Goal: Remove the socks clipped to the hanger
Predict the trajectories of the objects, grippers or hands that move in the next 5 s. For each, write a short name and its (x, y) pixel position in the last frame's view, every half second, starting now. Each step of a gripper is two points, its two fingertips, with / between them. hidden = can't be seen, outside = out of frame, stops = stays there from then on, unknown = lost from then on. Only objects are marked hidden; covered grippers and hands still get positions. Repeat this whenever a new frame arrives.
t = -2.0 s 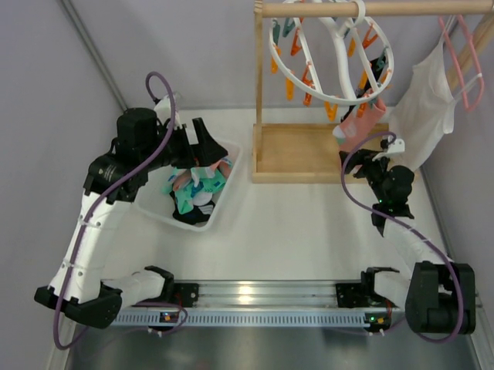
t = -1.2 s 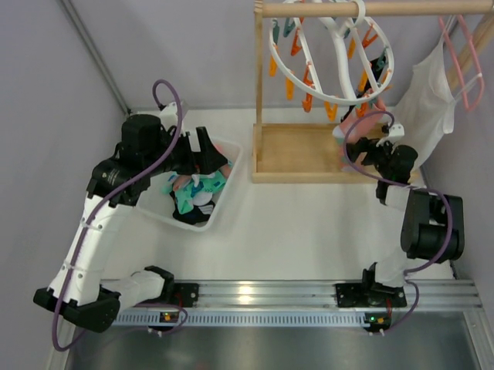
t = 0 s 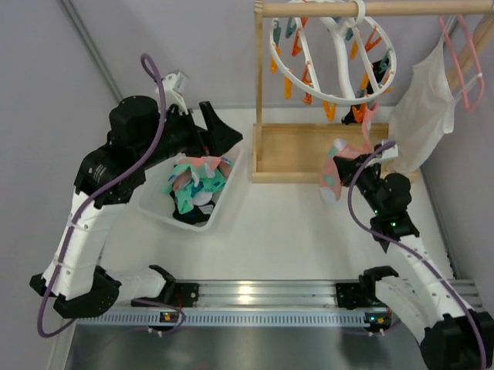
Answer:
pink patterned sock: (344, 159) (320, 170) (293, 171) (286, 173) (289, 172) (290, 171) (289, 180) (288, 199) (277, 199) (231, 178) (195, 175)
black sock with blue markings: (367, 93) (369, 105) (357, 134) (355, 137) (360, 135) (365, 134) (366, 133) (363, 135) stops
round white clip hanger: (333, 53) (336, 56) (343, 58) (341, 56) (341, 55) (347, 55) (350, 53) (348, 53) (346, 53) (343, 53) (340, 52)
robot's left gripper: (214, 135)/(240, 135) (276, 115)/(306, 117) (287, 96)/(316, 98) (307, 102)/(328, 107) (319, 107)/(336, 109) (325, 110)/(339, 110) (329, 110)/(335, 110) (330, 108)/(335, 108) (279, 134)/(305, 134) (152, 141)/(181, 125) (101, 152)/(131, 130)
robot's right gripper: (336, 156)/(336, 156) (312, 180)/(312, 180) (273, 180)/(273, 179) (274, 179)/(274, 179) (276, 180)/(276, 180) (275, 181)/(275, 181) (275, 182)/(276, 182) (281, 194)/(281, 194) (276, 195)/(276, 194) (223, 166)/(224, 166) (181, 173)/(181, 173)

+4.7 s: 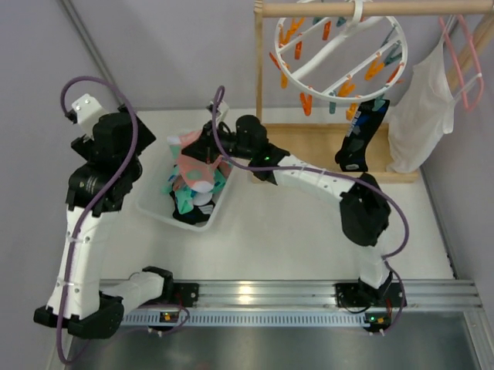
pink patterned sock: (195, 160) (195, 188) (199, 179) stops
black sock with blue markings: (360, 136) (360, 136) (360, 136) (360, 136) (360, 136) (357, 136) (348, 136) (328, 148) (299, 157) (274, 156) (266, 155)
round white clip hanger: (340, 52) (340, 52) (340, 52) (340, 52) (340, 52) (341, 52) (344, 53) (346, 55) (347, 57) (351, 59) (353, 59)
robot's left gripper: (110, 151)/(139, 129) (114, 154)/(144, 135) (124, 146)/(155, 130) (178, 154)/(205, 145) (215, 162)/(242, 160) (214, 163)/(241, 166) (216, 163)/(243, 167) (218, 150)/(244, 153) (246, 103)/(277, 103) (247, 83)/(281, 89) (272, 92)/(300, 104)
robot's right gripper: (182, 153)/(182, 153) (186, 187)/(191, 185) (188, 159)/(208, 151) (297, 171)/(321, 167) (359, 161)/(383, 170) (347, 150)/(364, 148) (340, 144)/(340, 144) (318, 158)/(318, 157) (294, 166)/(295, 166) (261, 161)/(261, 161) (252, 158)/(252, 157)

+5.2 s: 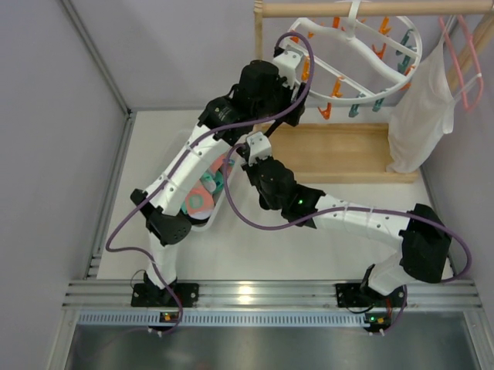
black sock with blue markings: (263, 155) (262, 156) (259, 180) (257, 192) (217, 169) (193, 163) (191, 169) (188, 170) stops
robot's left gripper: (279, 98)/(303, 110) (279, 88)/(297, 95) (286, 87)/(295, 90) (235, 105)/(268, 109) (129, 141)/(165, 127) (112, 152)/(149, 137) (135, 163)/(170, 154) (141, 173)/(175, 165) (166, 172)/(200, 170) (148, 171)/(179, 164) (128, 179)/(161, 170)
robot's right gripper: (250, 157)/(250, 157) (247, 159)/(247, 159) (246, 168)/(246, 168) (261, 178)/(261, 177) (221, 154)/(221, 154) (181, 148)/(181, 148) (198, 166)/(198, 166) (194, 146)/(207, 143) (260, 139)/(288, 133) (360, 168)/(397, 168) (396, 181)/(437, 184)

